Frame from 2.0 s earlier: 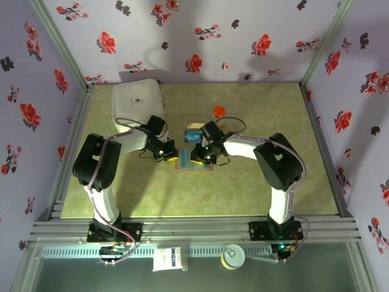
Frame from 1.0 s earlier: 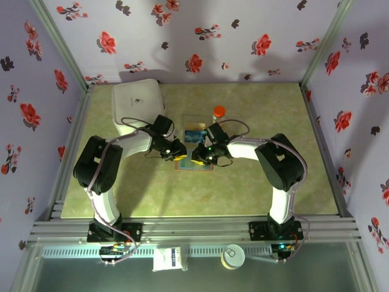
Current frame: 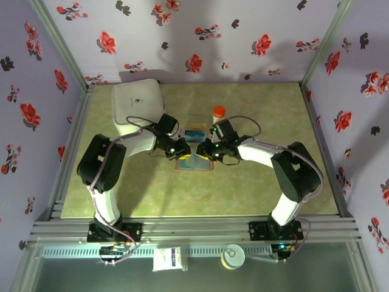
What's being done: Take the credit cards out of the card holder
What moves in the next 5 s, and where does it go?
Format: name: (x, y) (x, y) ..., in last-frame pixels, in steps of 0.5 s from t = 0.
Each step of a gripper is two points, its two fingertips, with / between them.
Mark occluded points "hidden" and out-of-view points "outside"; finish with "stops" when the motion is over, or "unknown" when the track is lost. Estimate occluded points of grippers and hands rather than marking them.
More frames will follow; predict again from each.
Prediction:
robot's left gripper: (189, 156)/(191, 155) (197, 154)/(199, 153) (201, 153)/(205, 152) (202, 153)/(206, 151) (190, 155)/(194, 154) (180, 156)/(182, 155) (182, 156)/(182, 156) (182, 157)/(182, 157) stops
robot's right gripper: (197, 153)/(201, 155) (209, 152)/(213, 154) (212, 152)/(216, 154) (212, 152)/(216, 155) (201, 152)/(205, 154) (190, 152)/(194, 153) (190, 155)/(194, 157) (191, 157)/(193, 158) (189, 158)/(192, 159) (192, 158)/(196, 159) (194, 158)/(197, 159)

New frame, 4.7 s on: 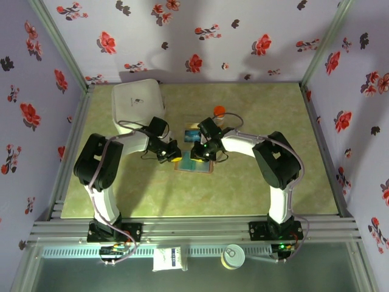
teal credit card: (189, 161) (191, 161) (191, 161) (191, 161) (191, 161) (191, 161) (193, 161) (195, 161) (197, 159) (200, 156) (204, 154)
robot's left gripper: (181, 158)/(181, 158) (180, 159)/(180, 159) (185, 157)/(185, 157) (185, 160)/(185, 160) (185, 161)/(185, 161) (185, 161)/(185, 161) (185, 161)/(185, 161) (185, 161)/(185, 161) (186, 159)/(186, 159) (184, 154)/(184, 154) (179, 150)/(179, 150)
robot's right gripper: (193, 158)/(196, 159) (194, 158)/(197, 159) (195, 159)/(199, 160) (194, 159)/(198, 160) (194, 159)/(197, 160) (194, 159)/(196, 160) (197, 159)/(198, 159) (199, 158)/(201, 158) (200, 157)/(200, 157) (201, 154)/(201, 154) (205, 153)/(205, 153)

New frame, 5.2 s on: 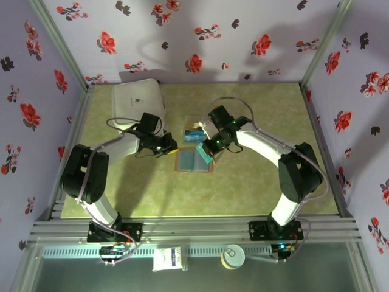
teal credit card: (205, 153) (202, 140) (199, 126) (197, 120) stops
robot's left gripper: (178, 149)/(178, 149) (173, 152)/(173, 152) (172, 154)/(172, 154) (171, 154)/(171, 154) (170, 155)/(170, 155) (170, 155)/(170, 155) (170, 156)/(170, 156) (170, 156)/(170, 156) (171, 155)/(171, 155) (175, 156)/(175, 156) (178, 160)/(178, 160)
robot's right gripper: (206, 151)/(206, 151) (205, 144)/(205, 144) (198, 128)/(198, 128) (199, 115)/(199, 115) (195, 111)/(195, 111) (196, 114)/(197, 110) (196, 112)/(197, 108) (194, 115)/(195, 111) (194, 114)/(197, 109) (189, 125)/(194, 122) (193, 135)/(198, 135)

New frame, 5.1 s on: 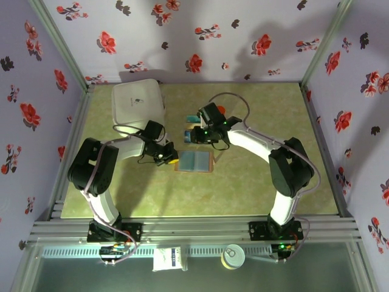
robot's left gripper: (178, 160)/(178, 160) (179, 161)/(179, 161) (178, 162)/(178, 162) (178, 162)/(178, 162) (178, 161)/(178, 161) (178, 161)/(178, 161) (178, 161)/(178, 161) (179, 158)/(179, 158) (182, 155)/(183, 154) (185, 157)/(188, 155) (183, 160)/(187, 157)
robot's right gripper: (193, 139)/(198, 139) (193, 154)/(198, 156) (188, 158)/(192, 160) (186, 157)/(189, 158) (187, 159)/(191, 160) (189, 159)/(192, 160) (193, 159)/(196, 160) stops

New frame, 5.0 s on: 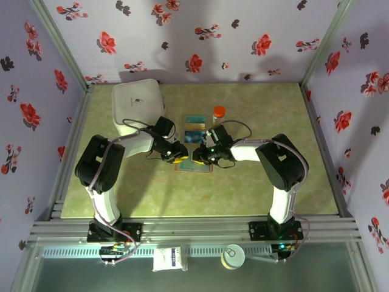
robot's left gripper: (183, 160)/(187, 157) (186, 158)/(189, 156) (192, 154)/(194, 153) (199, 155)/(200, 154) (202, 150)/(205, 148) (202, 152)/(205, 150) (201, 156)/(205, 154) (197, 147)/(200, 145) (182, 153)/(184, 151) (182, 157)/(182, 156) (181, 159)/(181, 158)
robot's right gripper: (192, 160)/(195, 161) (192, 158)/(194, 160) (207, 143)/(211, 145) (211, 147)/(215, 148) (211, 146)/(215, 148) (212, 147)/(215, 149) (211, 148)/(215, 149) (205, 148)/(209, 150) (192, 151)/(196, 152) (194, 159)/(199, 160) (197, 161)/(202, 162)

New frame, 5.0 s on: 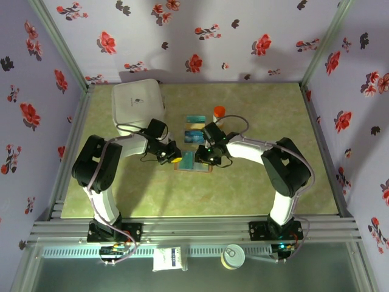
robot's right gripper: (197, 161)/(202, 162) (189, 156)/(194, 158) (187, 159)/(191, 161) (189, 160)/(193, 161) (189, 159)/(193, 160) (189, 159)/(192, 160) (188, 159)/(190, 160) (190, 161)/(190, 161) (190, 160)/(193, 161) (186, 157)/(188, 158) (191, 161)/(194, 162)

